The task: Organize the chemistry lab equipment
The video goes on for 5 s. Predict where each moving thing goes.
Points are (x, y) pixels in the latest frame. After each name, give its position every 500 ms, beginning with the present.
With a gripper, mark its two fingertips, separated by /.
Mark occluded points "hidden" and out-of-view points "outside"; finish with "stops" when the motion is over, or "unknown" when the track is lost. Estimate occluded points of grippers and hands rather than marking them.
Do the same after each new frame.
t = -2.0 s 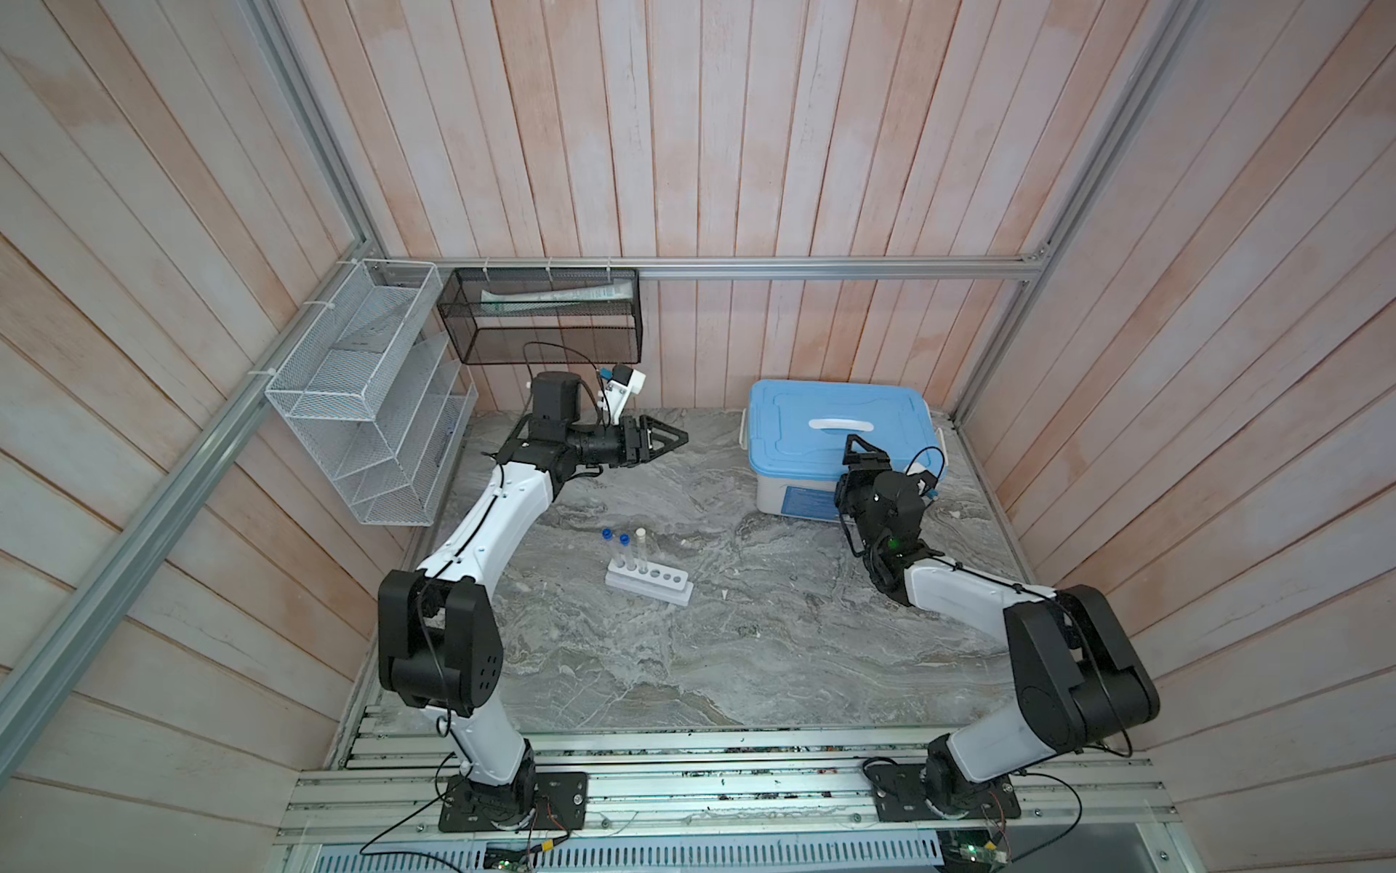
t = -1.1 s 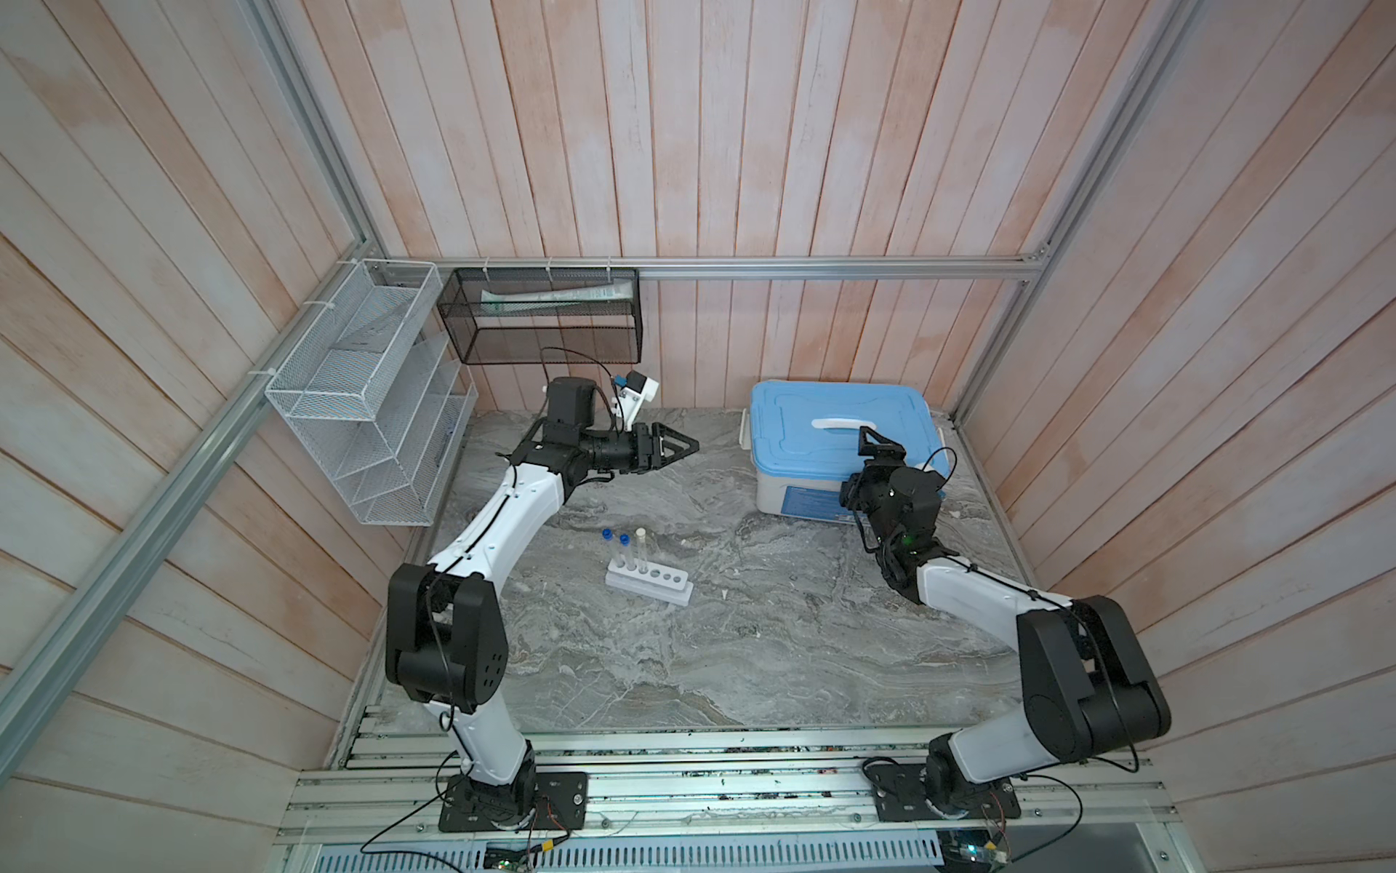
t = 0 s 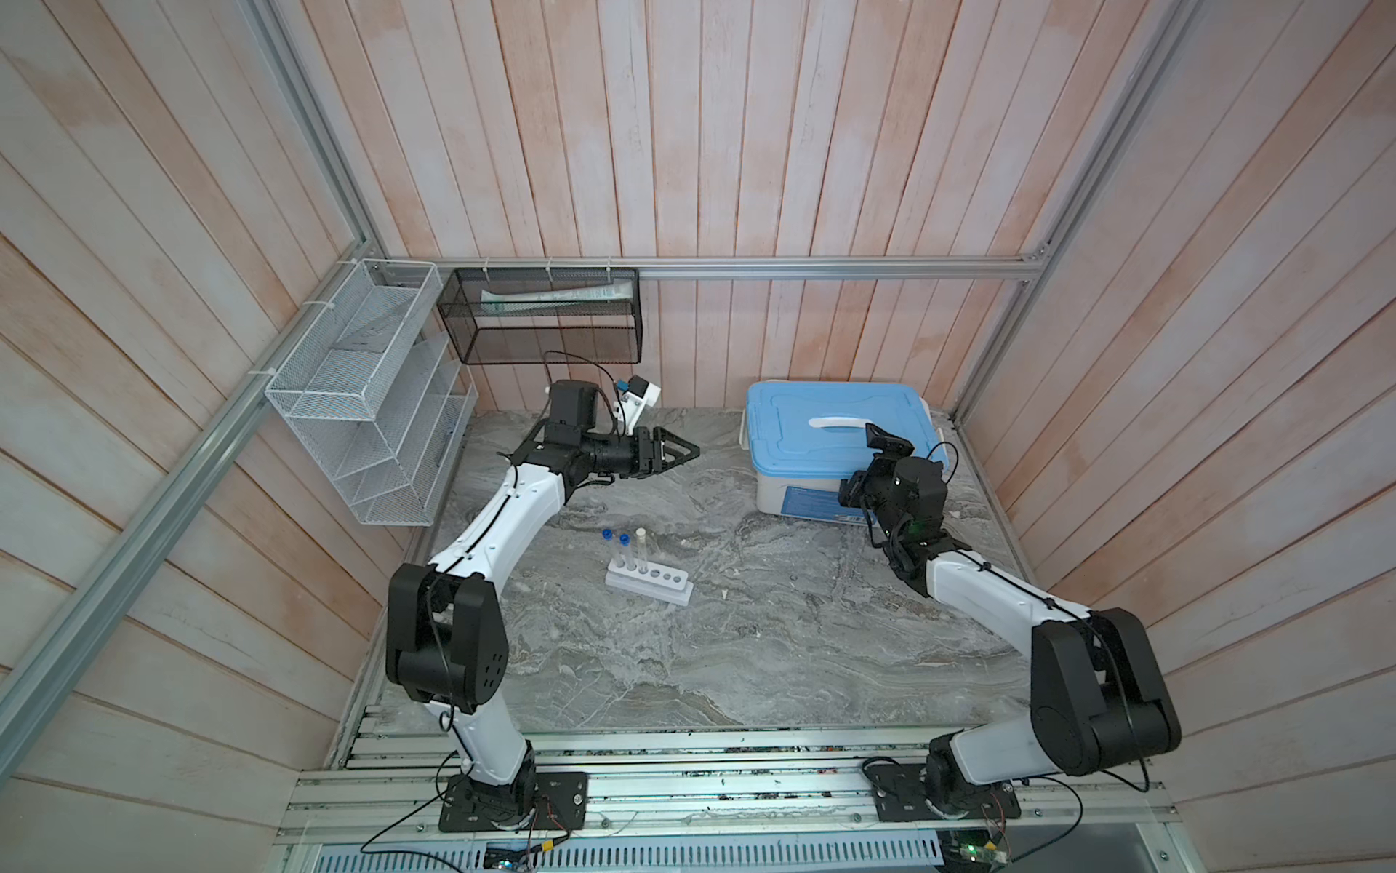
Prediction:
robot's left gripper: (685, 457)/(699, 452) (687, 459)/(702, 453) (693, 462)/(708, 456) (724, 464)/(739, 458) (735, 447)/(751, 441) (739, 449)/(755, 442) (743, 438)/(759, 432) (747, 420)/(765, 414) (765, 431)/(785, 425) stops
robot's right gripper: (869, 429)/(847, 469) (871, 432)/(849, 474) (875, 419)/(863, 466) (871, 437)/(865, 486) (868, 423)/(867, 472) (867, 421)/(868, 471) (880, 440)/(894, 491) (898, 393)/(944, 410) (916, 406)/(958, 412) (909, 405)/(943, 408) (911, 405)/(938, 408)

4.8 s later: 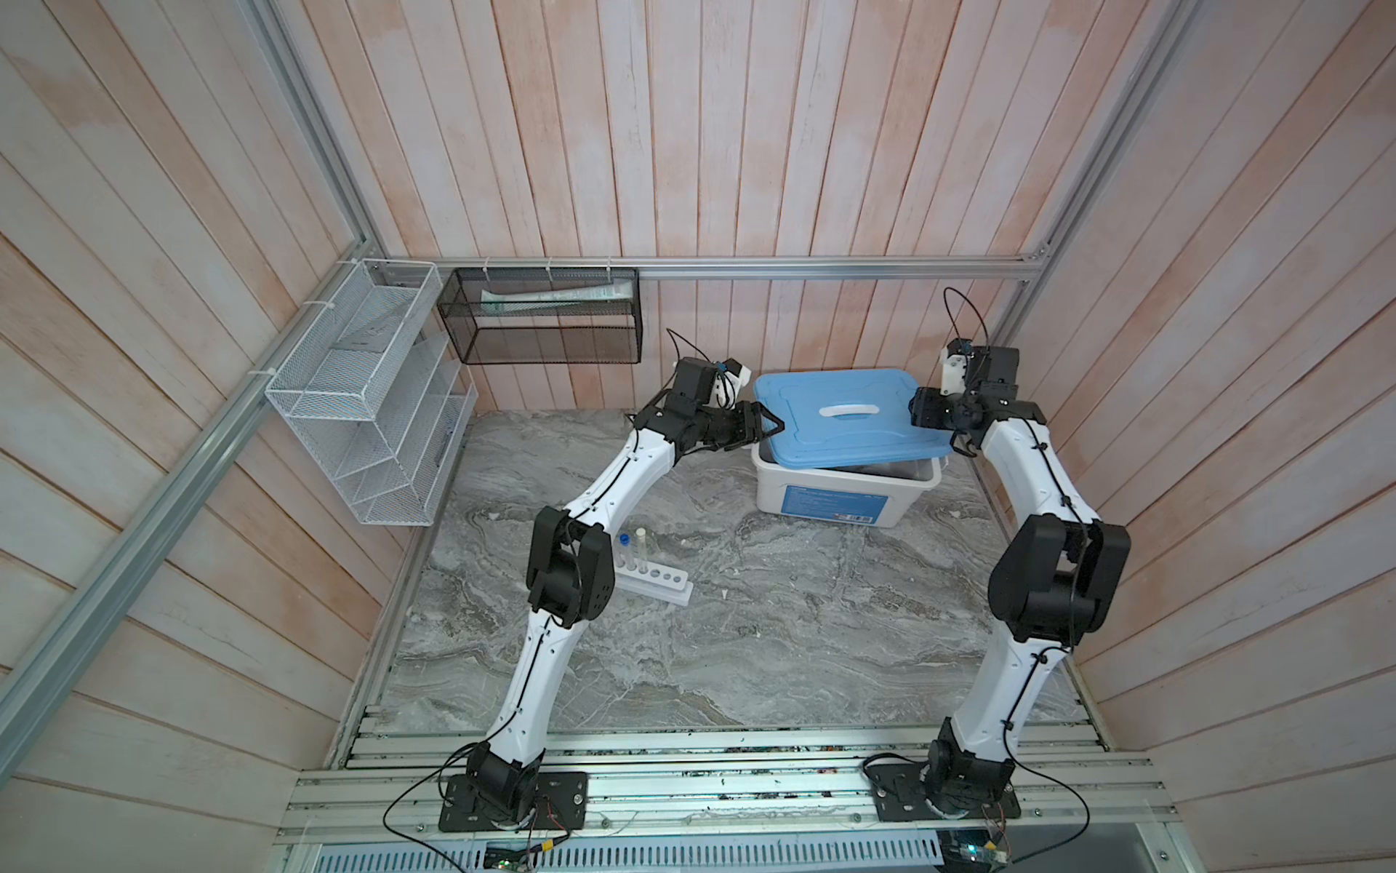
robot's right gripper: (910, 404)/(940, 407) (915, 411)/(944, 413) (916, 410)/(948, 412) (914, 407)/(947, 409) (912, 414)/(941, 416) (914, 427)/(941, 430) (915, 444)/(942, 448) (913, 437)/(948, 444) (909, 432)/(936, 439) (914, 436)/(940, 444) (916, 450)/(942, 459)

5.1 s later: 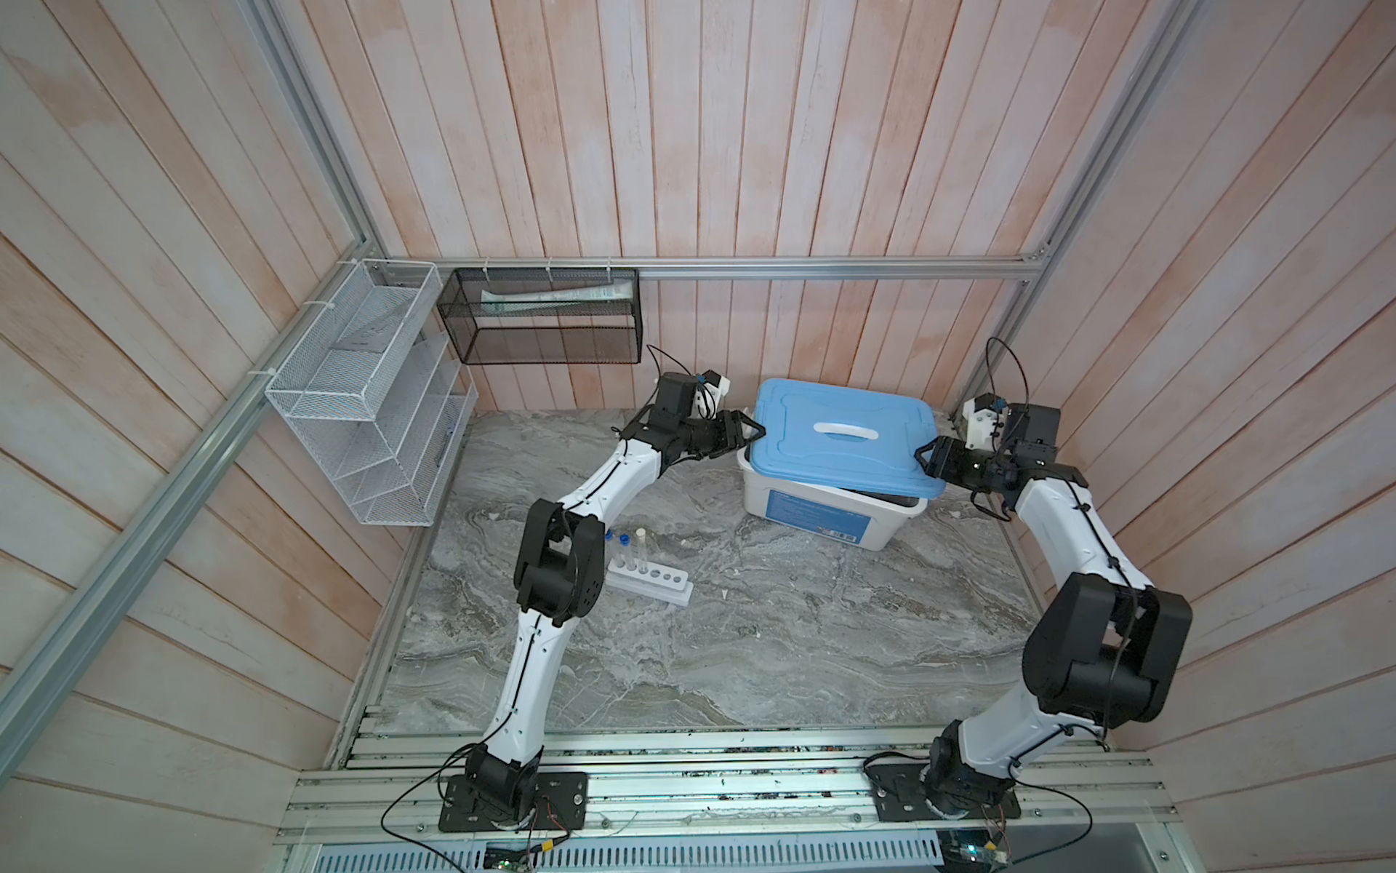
robot's left gripper: (746, 439)/(765, 432) (745, 440)/(766, 432) (744, 441)/(763, 433) (742, 441)/(761, 434) (737, 447)/(756, 439) (731, 443)/(751, 436) (720, 442)/(741, 436) (750, 418)/(776, 419) (767, 436)/(791, 438) stops
robot's right gripper: (916, 453)/(942, 462) (914, 470)/(940, 480) (902, 476)/(928, 485) (901, 481)/(928, 490) (900, 482)/(929, 489) (899, 492)/(929, 499) (897, 490)/(931, 497) (879, 456)/(911, 462) (864, 453)/(893, 458) (862, 449)/(894, 456) (930, 467)/(968, 490)

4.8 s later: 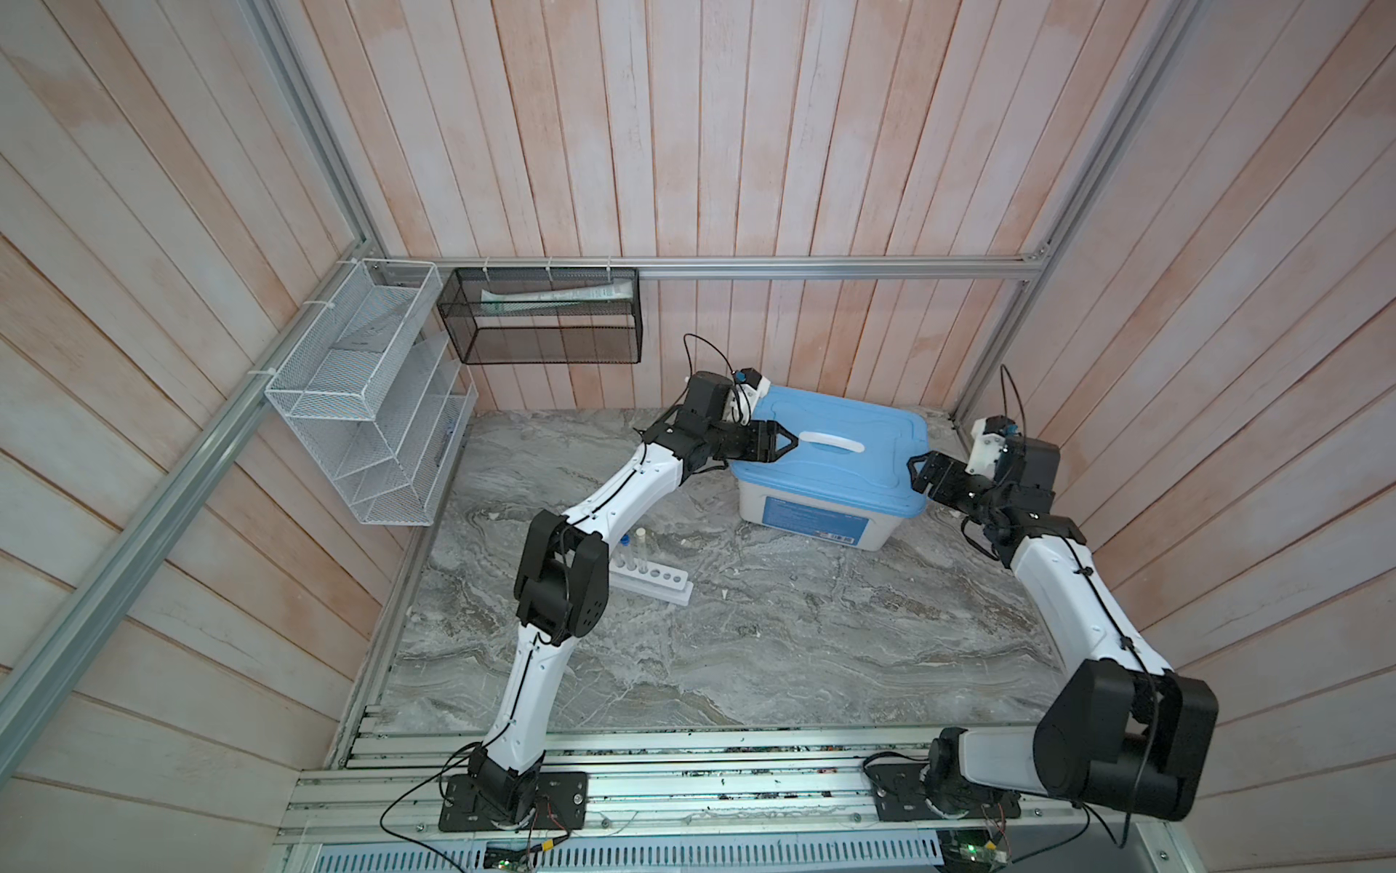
robot's left gripper: (773, 441)/(797, 442) (773, 441)/(797, 442) (773, 441)/(797, 443) (773, 441)/(797, 443) (774, 440)/(797, 442) (774, 441)/(797, 443) (772, 441)/(795, 443) (758, 438)/(781, 440) (698, 420)/(721, 418) stops
robot's right gripper: (910, 461)/(951, 479) (929, 470)/(960, 493) (913, 469)/(932, 489) (916, 469)/(928, 482) (911, 461)/(926, 471) (909, 454)/(925, 460) (910, 449)/(925, 454) (902, 448)/(924, 454) (882, 436)/(914, 443) (804, 429)/(838, 427) (764, 432)/(796, 426)

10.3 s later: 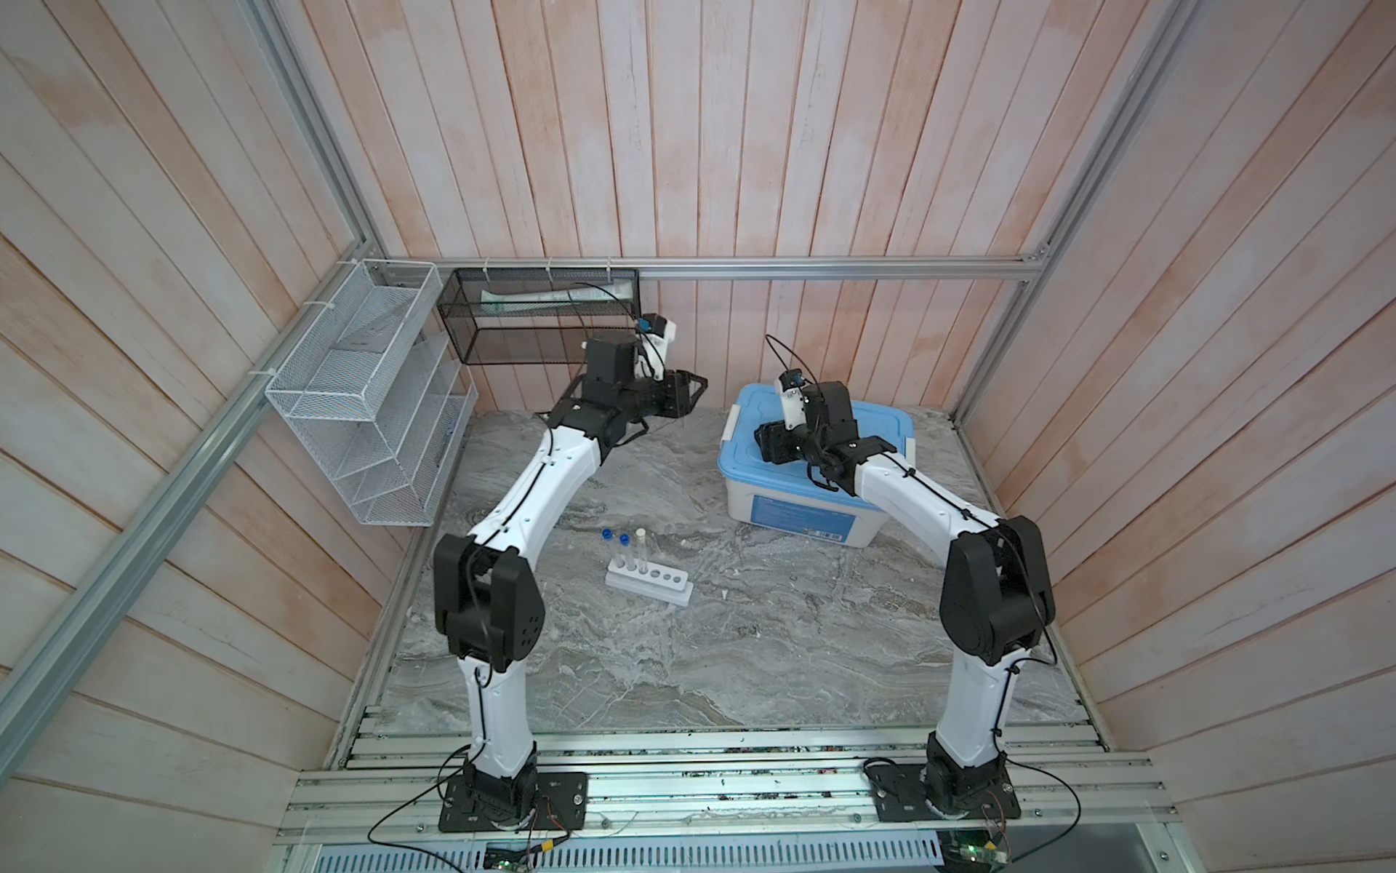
robot's left gripper: (686, 382)/(707, 384) (651, 399)/(670, 400) (706, 418)/(724, 419) (718, 427)/(736, 428) (713, 423)/(731, 424) (701, 424)/(719, 424) (718, 423)/(736, 424) (647, 374)/(667, 373) (470, 435)/(523, 421) (448, 534)/(503, 507) (481, 526)/(537, 512)
robot's right gripper: (757, 436)/(788, 429) (764, 434)/(796, 428) (764, 434)/(795, 428) (764, 434)/(795, 429) (763, 434)/(795, 429) (763, 434)/(794, 429) (764, 434)/(795, 428) (763, 428)/(794, 423) (817, 414)/(871, 409) (945, 490)/(1008, 510) (938, 542)/(994, 565)

